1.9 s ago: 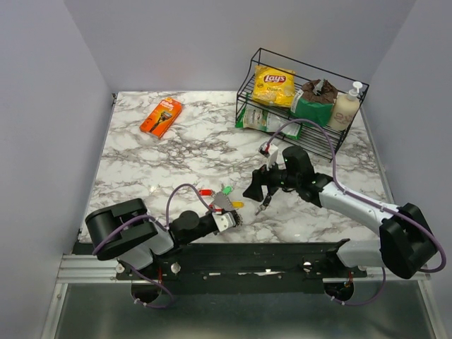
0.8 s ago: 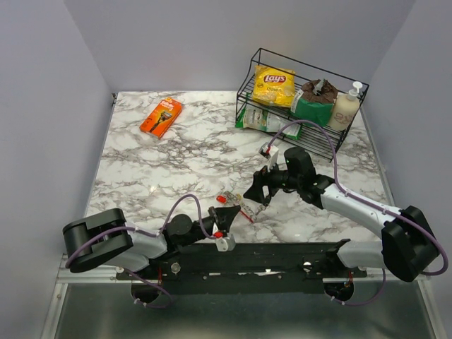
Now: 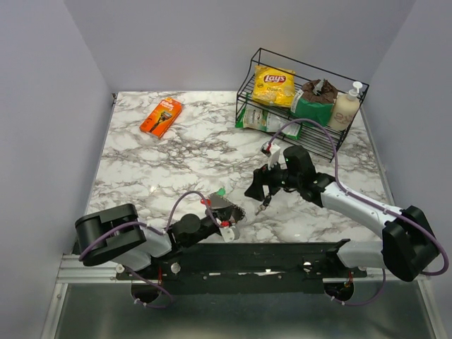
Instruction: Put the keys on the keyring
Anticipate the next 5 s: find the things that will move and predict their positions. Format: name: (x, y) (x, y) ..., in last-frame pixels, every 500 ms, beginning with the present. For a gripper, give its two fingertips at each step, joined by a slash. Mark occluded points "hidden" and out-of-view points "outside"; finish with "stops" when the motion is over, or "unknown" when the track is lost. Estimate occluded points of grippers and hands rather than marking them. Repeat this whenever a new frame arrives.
red-handled metal keyring with tagged keys: (226, 208) (228, 210) (227, 209) (227, 209) (227, 209) (227, 209) (223, 201) (219, 192) (215, 187) (223, 192) (222, 188)
robot's left gripper: (235, 207)/(235, 207) (215, 176)/(234, 190) (191, 162)/(213, 163) (201, 199)/(211, 197) (205, 201)/(210, 200) (207, 198)/(209, 198) (204, 191)/(204, 191) (202, 177)/(202, 177) (208, 178)/(208, 178) (215, 177)/(215, 177) (213, 171)/(213, 171)
robot's right gripper: (245, 192)/(258, 182) (247, 188)/(262, 179) (240, 179)/(256, 171) (236, 183)/(250, 177) (235, 184)/(250, 178) (235, 184)/(250, 178) (235, 186)/(248, 179) (233, 183)/(241, 171) (231, 180)/(234, 165) (230, 179)/(230, 166) (225, 183)/(227, 168)

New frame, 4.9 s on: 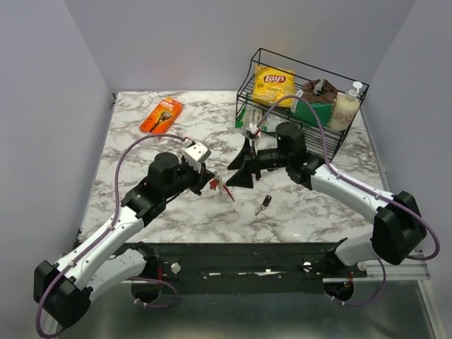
red-handled metal keyring with tagged keys: (223, 188) (218, 190) (227, 192) (241, 190) (248, 189) (248, 189) (248, 188) (248, 187) (249, 186) (248, 187) (246, 189)
robot's left gripper: (214, 174)/(214, 174) (211, 172)/(211, 172) (225, 163)/(225, 163) (230, 169)/(230, 169) (215, 167)/(229, 168) (218, 173)/(228, 173) (226, 181)/(234, 183) (238, 191)/(245, 194) (240, 193)/(244, 194) (243, 193)/(243, 193) (239, 193)/(239, 193)
robot's right gripper: (226, 183)/(228, 168) (217, 189)/(223, 172) (226, 186)/(238, 171) (235, 182)/(250, 170) (236, 181)/(252, 169) (238, 181)/(254, 171) (241, 181)/(254, 175) (247, 177)/(259, 174) (251, 178)/(263, 175) stops

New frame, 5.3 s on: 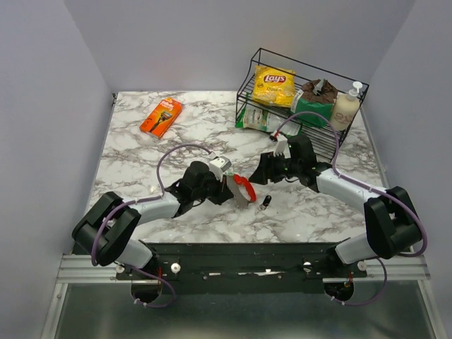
red-handled metal keyring with tagged keys: (241, 191) (236, 196) (231, 208) (227, 212) (227, 210) (228, 202) (228, 186) (231, 180) (232, 192) (232, 202) (233, 202)
robot's left gripper: (234, 195)/(234, 195) (229, 199)/(229, 199) (229, 205)/(229, 205) (229, 201)/(229, 201) (235, 198)/(235, 198) (235, 189)/(235, 189) (224, 180)/(224, 180) (227, 171)/(227, 171) (230, 195)/(230, 195) (204, 182)/(226, 190) (193, 166)/(215, 165)
robot's right gripper: (250, 179)/(260, 176) (249, 178)/(258, 175) (248, 178)/(257, 175) (247, 179)/(256, 175) (247, 180)/(256, 176) (248, 179)/(257, 175) (249, 178)/(258, 174) (250, 182)/(261, 175) (251, 184)/(261, 176) (249, 187)/(260, 180) (242, 185)/(254, 178)

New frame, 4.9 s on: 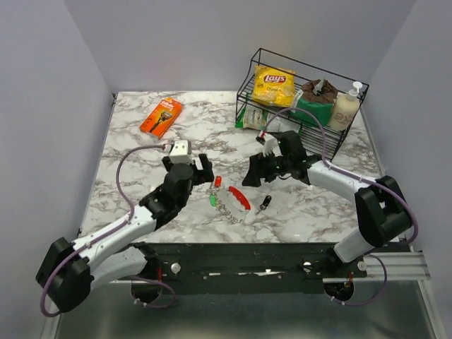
robot's left gripper: (188, 164)/(211, 163) (203, 180)/(223, 181) (204, 181)/(223, 182) (204, 186)/(223, 188) (205, 187)/(223, 189) (208, 190)/(224, 192) (206, 199)/(222, 201) (211, 198)/(225, 201) (218, 193)/(230, 197) (224, 197)/(234, 204) (220, 203)/(230, 209)
robot's right gripper: (242, 183)/(254, 177) (240, 201)/(250, 193) (239, 221)/(245, 215) (241, 224)/(246, 220) (240, 223)/(244, 218) (240, 222)/(244, 219) (235, 219)/(243, 210) (237, 220)/(244, 213) (242, 221)/(243, 220) (240, 218)/(240, 218) (237, 210)/(237, 210)

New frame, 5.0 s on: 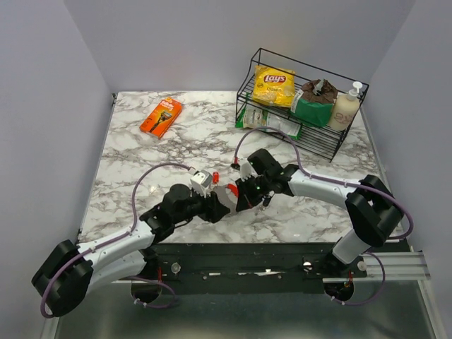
red-handled metal keyring with tagged keys: (229, 198) (223, 191) (224, 191) (225, 189) (227, 191) (228, 191) (231, 191) (235, 194) (236, 187) stops
robot's left gripper: (220, 203)/(230, 209) (210, 193)/(222, 201) (216, 200)/(226, 214) (223, 190)/(229, 200) (230, 182)/(235, 191) (234, 182)/(239, 188) (233, 178)/(240, 186) (227, 179)/(232, 184) (230, 181)/(237, 189) (238, 181)/(244, 189) (237, 178)/(242, 184)
robot's right gripper: (237, 210)/(237, 210) (229, 194)/(229, 194) (230, 185)/(230, 185) (232, 183)/(232, 183) (232, 181)/(232, 181) (233, 182)/(233, 182) (234, 180)/(234, 180) (234, 181)/(234, 181) (237, 171)/(237, 171) stops

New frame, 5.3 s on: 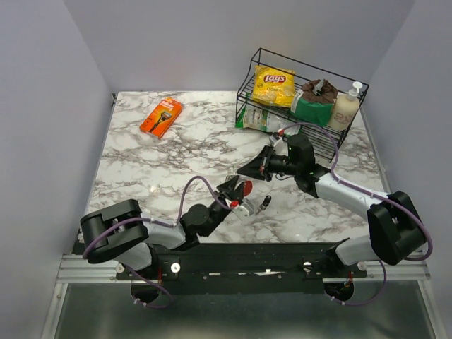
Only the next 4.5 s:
red-handled metal keyring with tagged keys: (237, 187) (238, 185) (236, 181) (230, 188) (232, 194) (236, 202) (238, 209) (241, 209) stops
robot's left gripper: (240, 176)/(244, 181) (241, 175)/(242, 175) (230, 169)/(230, 169) (224, 173)/(224, 173) (230, 182)/(230, 182) (236, 186)/(236, 186) (241, 193)/(241, 193) stops
robot's right gripper: (238, 171)/(238, 171) (240, 171)/(240, 171) (236, 166)/(240, 173) (239, 165)/(247, 166) (244, 182)/(248, 169) (252, 194)/(249, 175) (246, 198)/(243, 184) (243, 196)/(241, 186) (242, 193)/(241, 184) (242, 190)/(241, 188)

